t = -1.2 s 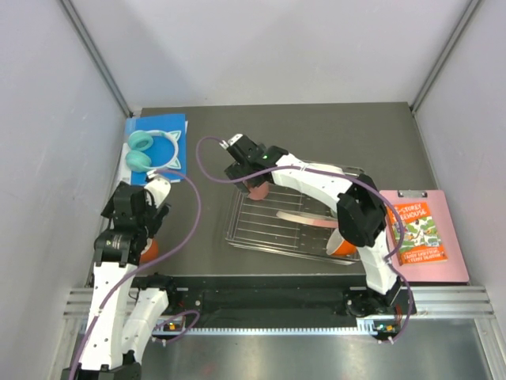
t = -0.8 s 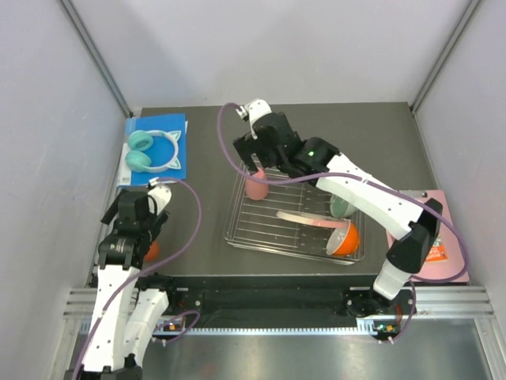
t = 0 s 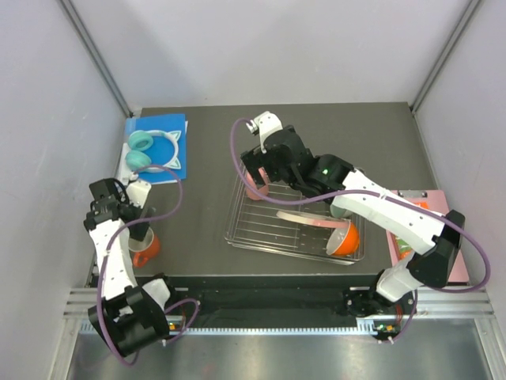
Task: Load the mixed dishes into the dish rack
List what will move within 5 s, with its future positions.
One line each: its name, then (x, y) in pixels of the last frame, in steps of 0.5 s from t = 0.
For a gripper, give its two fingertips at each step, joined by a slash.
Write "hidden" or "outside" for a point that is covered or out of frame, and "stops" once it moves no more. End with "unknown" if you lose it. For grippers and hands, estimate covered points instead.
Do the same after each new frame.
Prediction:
orange mug: (145, 247) (148, 244) (162, 207) (185, 171) (209, 168) (214, 175) (219, 181) (220, 182) (233, 183) (251, 197) (256, 206)
robot's left gripper: (113, 224)/(140, 234) (136, 238)/(141, 240) (143, 201)/(145, 202) (186, 160)/(187, 160) (215, 164)/(214, 164) (217, 171)/(217, 171) (221, 177)/(221, 177) (220, 178)/(221, 179) (166, 155)/(178, 155) (158, 176)/(172, 176) (162, 190)/(178, 194)
robot's right gripper: (255, 170)/(282, 152) (256, 170)/(284, 152) (254, 169)/(283, 153) (249, 208)/(259, 188) (235, 210)/(230, 196) (227, 191)/(224, 185) (223, 183)/(220, 180) (219, 182)/(218, 181) (232, 184)/(241, 179) (247, 196)/(265, 185) (250, 215)/(267, 202)

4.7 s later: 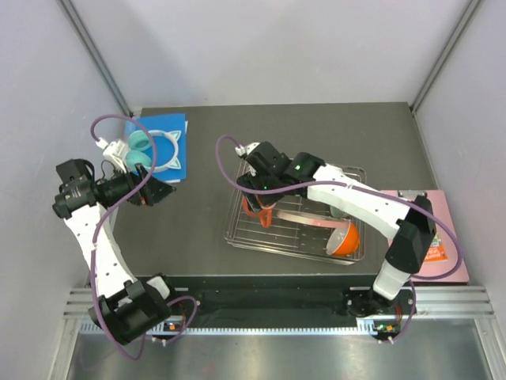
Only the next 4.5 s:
orange mug: (257, 203) (256, 208) (254, 212) stops
robot's left gripper: (160, 184)/(176, 186) (161, 191)/(178, 195) (161, 192)/(179, 196) (161, 192)/(179, 196) (161, 192)/(179, 196) (161, 192)/(179, 197) (162, 192)/(180, 198) (162, 191)/(180, 197) (160, 187)/(181, 191) (180, 171)/(207, 180)
robot's right gripper: (253, 207)/(271, 195) (250, 220)/(266, 207) (248, 220)/(263, 206) (242, 225)/(262, 206) (244, 217)/(266, 197) (247, 214)/(269, 193) (251, 199)/(273, 181) (249, 201)/(271, 182) (248, 173)/(276, 155) (324, 176)/(360, 168)

